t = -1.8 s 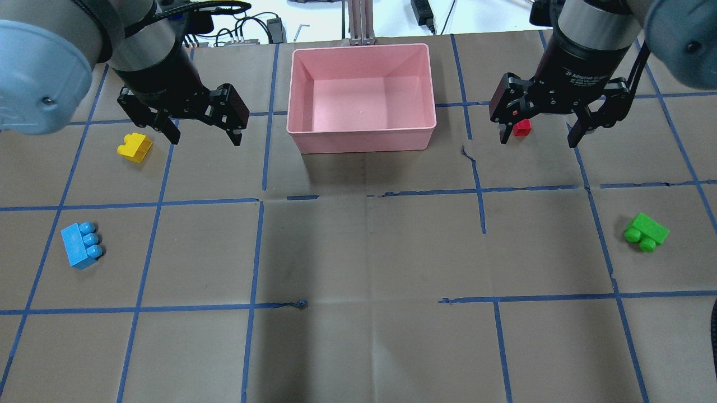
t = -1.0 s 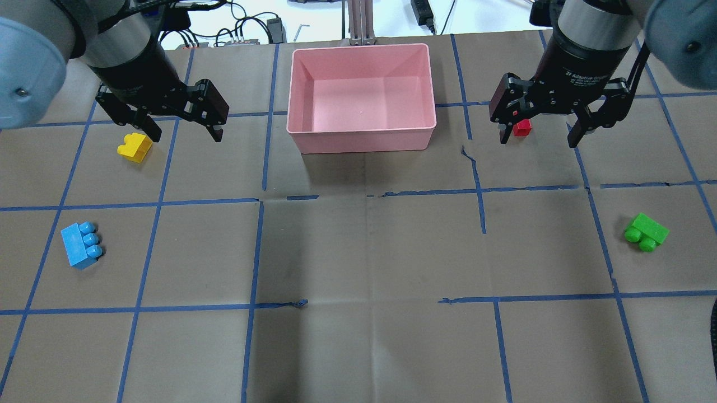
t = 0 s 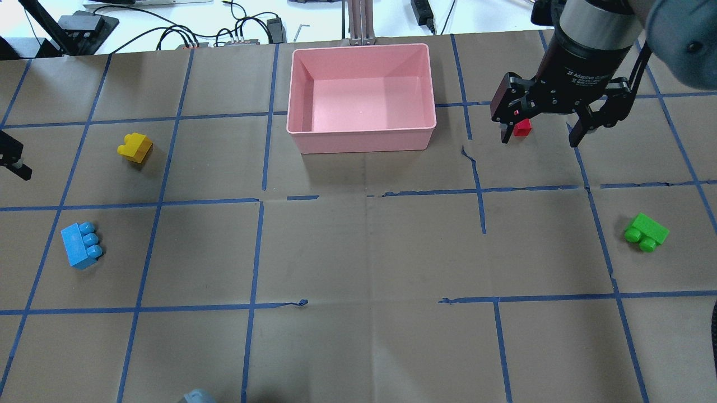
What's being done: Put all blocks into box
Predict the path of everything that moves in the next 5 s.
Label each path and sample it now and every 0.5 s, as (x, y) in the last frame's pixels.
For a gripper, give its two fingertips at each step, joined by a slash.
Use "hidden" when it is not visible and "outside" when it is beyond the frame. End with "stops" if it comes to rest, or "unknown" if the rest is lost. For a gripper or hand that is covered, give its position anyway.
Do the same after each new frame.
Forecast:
blue block: (82, 244) (82, 244) (82, 244) (81, 245) (78, 247) (71, 249) (75, 235) (123, 182) (190, 112) (262, 94) (313, 85)
robot's left gripper: outside/(30, 179) (1, 234)/(45, 210) (44, 249)/(82, 225) (60, 253)/(95, 228) (65, 259)/(98, 237) (74, 255)/(96, 241) (87, 234)/(92, 231) (115, 193)/(120, 191) (206, 107)/(212, 107) (303, 72)/(308, 72) (314, 72)/(328, 75)
robot's right gripper: (506, 139)/(568, 143) (558, 126)/(621, 136) (673, 132)/outside (715, 173)/outside (692, 195)/outside (662, 206)/(712, 231) (641, 213)/(686, 237) (625, 212)/(668, 236) (622, 213)/(665, 236) stops

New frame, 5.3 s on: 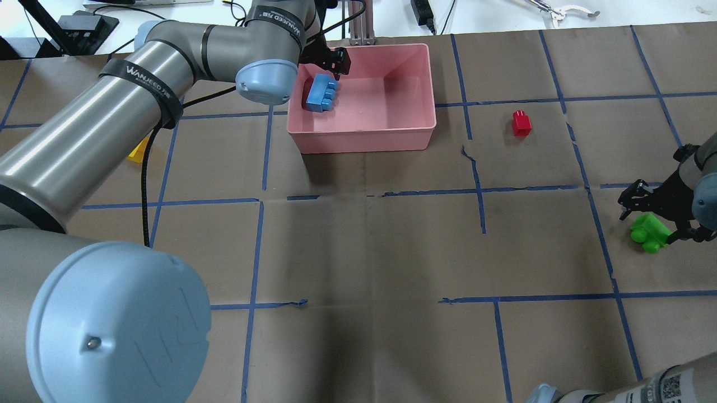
yellow block: (134, 147) (134, 147) (134, 147) (134, 147) (134, 147) (134, 146) (134, 146) (153, 121) (208, 92) (255, 104) (302, 116)
green block: (651, 232) (651, 235) (651, 229) (650, 205) (649, 181) (609, 151) (491, 109) (416, 105) (402, 118) (406, 117) (409, 117)
robot's left gripper: (297, 68)/(332, 73) (209, 83)/(249, 83) (129, 127)/(168, 126) (105, 141)/(137, 149) (112, 146)/(141, 154) (123, 145)/(148, 152) (127, 143)/(145, 149) (141, 119)/(160, 125) (206, 87)/(227, 96) (274, 87)/(299, 91) (311, 93)/(338, 95)
robot's right gripper: (625, 219)/(668, 241) (634, 224)/(679, 246) (638, 228)/(678, 247) (641, 230)/(674, 246) (655, 201)/(689, 216) (603, 139)/(639, 150) (477, 105)/(509, 112) (393, 99)/(421, 107) (385, 80)/(420, 90) (442, 47)/(484, 58) (501, 85)/(540, 90)

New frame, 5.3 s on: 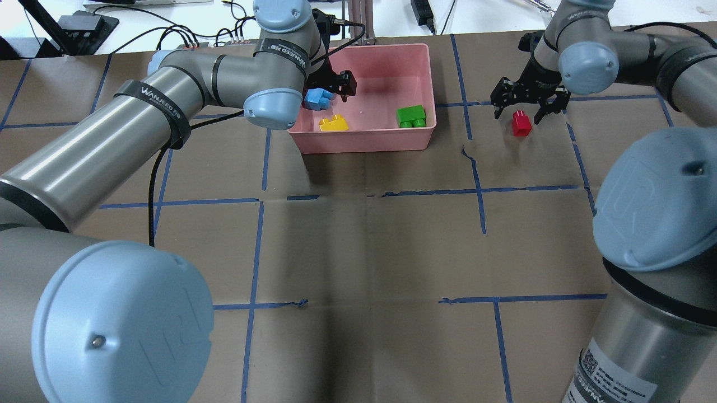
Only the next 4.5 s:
red block: (521, 123) (521, 123) (523, 124) (530, 110) (511, 85) (439, 76) (394, 106) (374, 111) stops
robot's left gripper: (305, 92)/(343, 95) (269, 101)/(314, 103) (222, 117)/(275, 118) (199, 139)/(256, 138) (184, 142)/(243, 139) (183, 141)/(242, 138) (180, 140)/(239, 136) (174, 139)/(233, 135) stops
robot's right gripper: (499, 117)/(535, 122) (508, 127)/(545, 129) (514, 124)/(539, 126) (522, 111)/(537, 112) (509, 79)/(525, 80) (431, 77)/(446, 79) (390, 89)/(407, 92) (385, 77)/(425, 84) (442, 81)/(489, 83) (487, 117)/(543, 118)

